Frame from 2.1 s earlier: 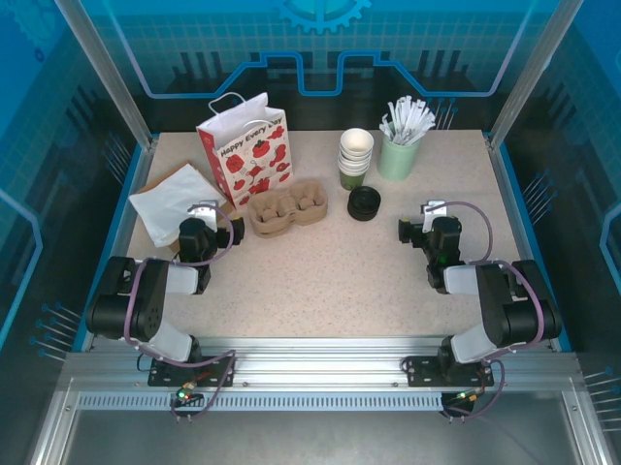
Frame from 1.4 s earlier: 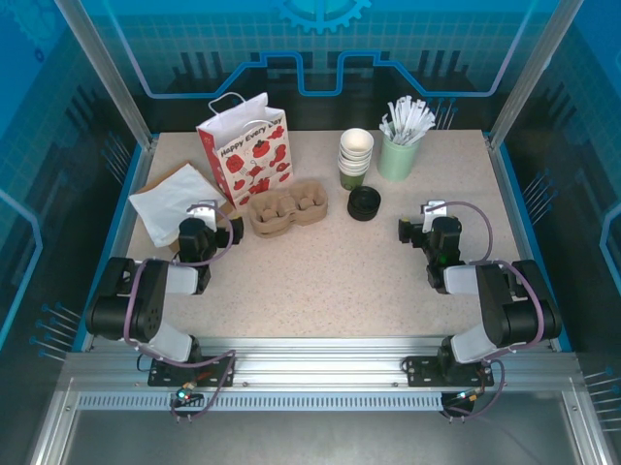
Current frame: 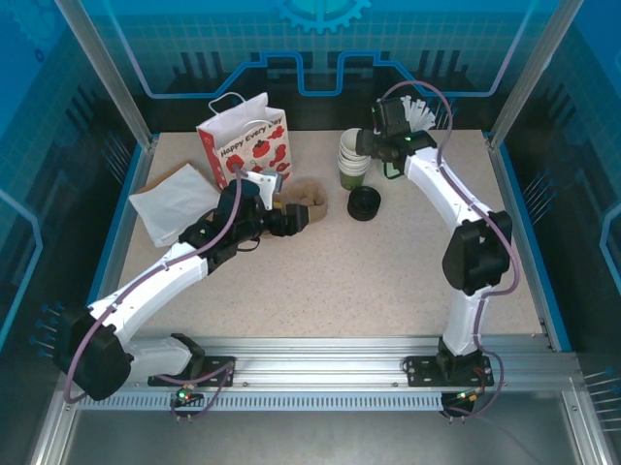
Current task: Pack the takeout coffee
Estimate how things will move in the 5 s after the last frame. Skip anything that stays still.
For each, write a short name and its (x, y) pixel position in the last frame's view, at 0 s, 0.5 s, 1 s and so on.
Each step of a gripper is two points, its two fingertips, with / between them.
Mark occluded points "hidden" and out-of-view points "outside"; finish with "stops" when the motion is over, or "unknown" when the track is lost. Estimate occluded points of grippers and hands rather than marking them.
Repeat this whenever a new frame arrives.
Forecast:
green paper cup: (356, 150) (356, 150) (356, 150) (356, 149) (358, 135) (353, 166) (329, 246) (316, 264) stops
robot's left gripper: (281, 207)/(306, 211) (280, 208)/(305, 212) (278, 209)/(303, 213) (277, 209)/(303, 214) (276, 209)/(302, 213) (269, 215)/(297, 219) (257, 227)/(285, 231) (256, 228)/(284, 231) (275, 226)/(301, 230) (280, 226)/(307, 230) (281, 228)/(308, 232)
robot's right gripper: (364, 142)/(383, 144) (370, 139)/(381, 140) (370, 139)/(377, 140) (370, 139)/(373, 139) (372, 126)/(374, 126) (384, 139)/(387, 139) (342, 248)/(344, 247) (327, 252)/(342, 248) (378, 200)/(399, 199) (373, 201)/(385, 200) (374, 198)/(381, 197)

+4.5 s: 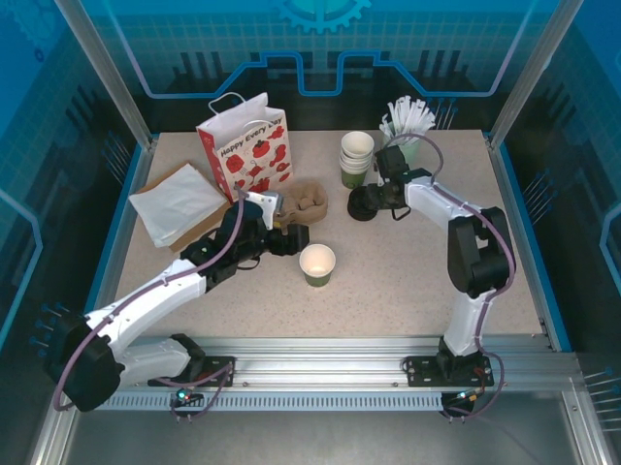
black plastic lid: (364, 201) (364, 201) (364, 198) (366, 188) (364, 194) (365, 195) (360, 188) (326, 178) (317, 174) stops
robot's left gripper: (280, 226)/(307, 230) (281, 228)/(308, 232) (281, 228)/(308, 232) (281, 224)/(308, 229) (281, 222)/(307, 227) (280, 223)/(307, 228) (279, 218)/(306, 221) (294, 180)/(301, 171) (306, 172)/(304, 158) (312, 172)/(307, 159) (316, 172)/(311, 160)
robot's right gripper: (373, 201)/(385, 200) (374, 198)/(381, 198) (376, 196)/(380, 195) (383, 180)/(387, 180) (376, 193)/(380, 193) (379, 195)/(382, 195) (379, 185)/(382, 186) (333, 177)/(335, 178) (325, 173)/(326, 173) (321, 174)/(322, 175) (320, 171)/(321, 172)

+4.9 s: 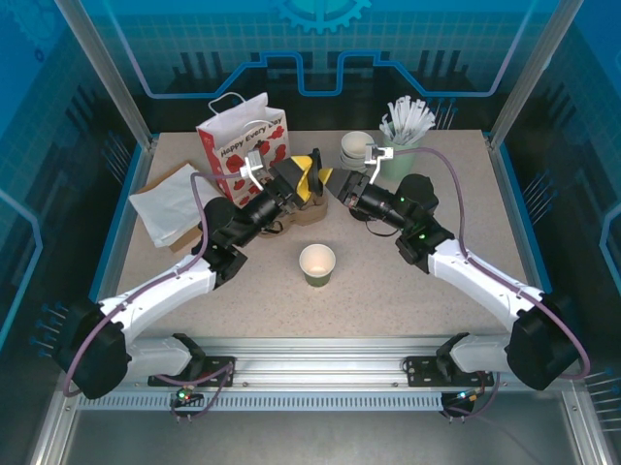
black plastic lid: (314, 172) (314, 172) (311, 220) (315, 256) stops
robot's left gripper: (316, 172)/(311, 160) (315, 172)/(310, 162) (301, 217)/(319, 219) (302, 248)/(323, 259) (307, 249)/(328, 260) (311, 248)/(331, 259) (312, 249)/(332, 262) (312, 249)/(332, 262) (311, 247)/(331, 260) (309, 245)/(329, 258) (307, 245)/(327, 258)
robot's right gripper: (321, 172)/(321, 173) (320, 170)/(323, 173) (364, 197)/(387, 195) (379, 228)/(408, 221) (378, 230)/(408, 222) stops

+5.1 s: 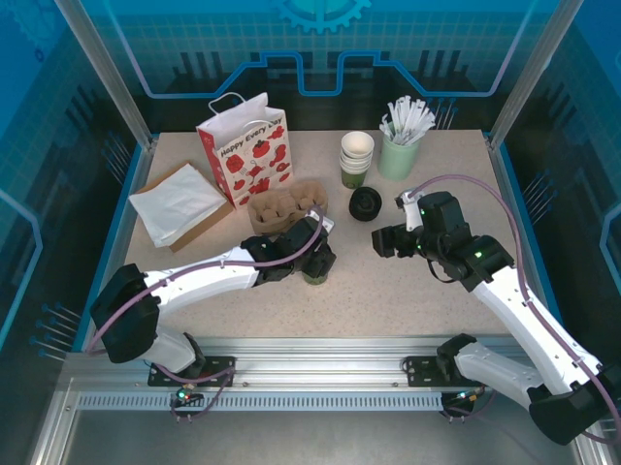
robot's left gripper: (307, 244)/(327, 257) (308, 245)/(328, 258) (308, 250)/(328, 261) (311, 250)/(331, 261) (309, 250)/(332, 262) (305, 251)/(334, 266) (286, 240)/(315, 248) (290, 250)/(307, 249) (297, 254)/(310, 253) (300, 254)/(310, 253) (294, 249)/(310, 247)
robot's right gripper: (378, 234)/(406, 226) (377, 234)/(406, 227) (377, 236)/(405, 228) (374, 239)/(402, 231) (374, 239)/(402, 231) (373, 240)/(401, 232) (355, 248)/(380, 240) (330, 256)/(350, 252) (330, 256)/(344, 254) (331, 257)/(342, 256) (331, 248)/(346, 247)

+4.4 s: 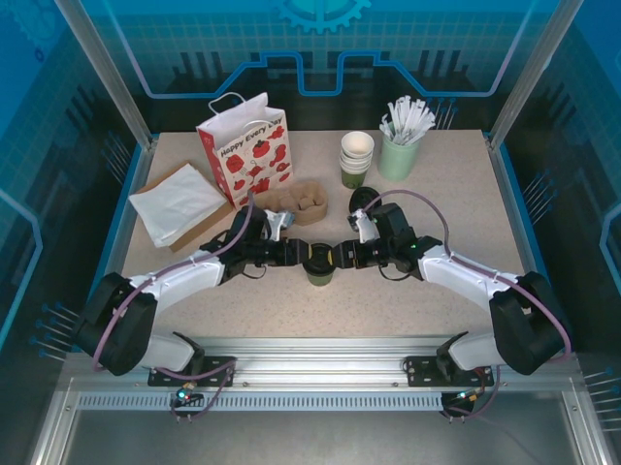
green paper cup: (319, 265) (319, 265) (319, 265) (319, 264) (323, 265) (349, 273) (364, 275) (370, 275) stops
black plastic lid: (319, 259) (319, 258) (319, 258) (320, 258) (323, 259) (350, 267) (365, 268) (371, 268) stops
robot's left gripper: (300, 254)/(310, 253) (294, 252)/(310, 250) (293, 241)/(312, 238) (298, 256)/(314, 252) (308, 259)/(321, 256) (335, 267)/(348, 265) (349, 257)/(367, 258) (282, 199)/(305, 200) (277, 200)/(298, 201) stops
robot's right gripper: (331, 257)/(342, 256) (331, 251)/(346, 251) (338, 242)/(359, 237) (340, 251)/(360, 246) (343, 255)/(364, 250) (361, 246)/(383, 243) (383, 231)/(408, 230) (356, 235)/(380, 225) stops

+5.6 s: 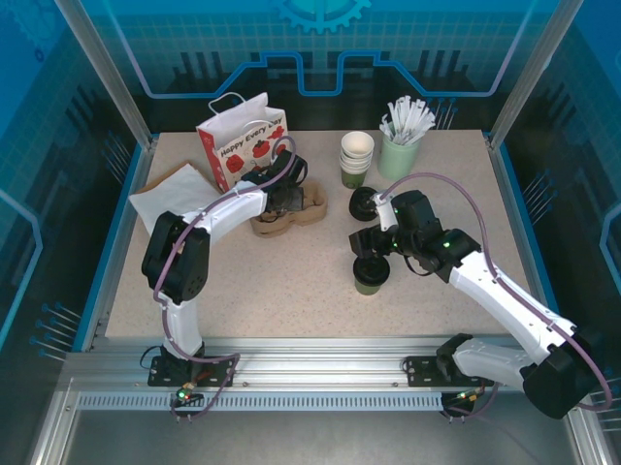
brown pulp cup carrier: (287, 205) (287, 204) (285, 196) (292, 240) (301, 286) (304, 295) stops
robot's left gripper: (279, 200)/(294, 201) (279, 199)/(294, 199) (276, 189)/(291, 189) (283, 227)/(300, 229) (291, 286)/(308, 287) (289, 273)/(314, 275) (210, 173)/(237, 165) (190, 131)/(211, 119) (193, 108)/(219, 108) (208, 114)/(226, 116) (215, 116)/(224, 117)
robot's right gripper: (354, 237)/(378, 228) (354, 240)/(378, 230) (354, 240)/(378, 231) (366, 231)/(392, 220) (370, 230)/(397, 219) (368, 232)/(394, 221) (336, 244)/(359, 227) (333, 244)/(356, 227) (331, 246)/(354, 229) (329, 249)/(351, 232) (327, 251)/(350, 234)

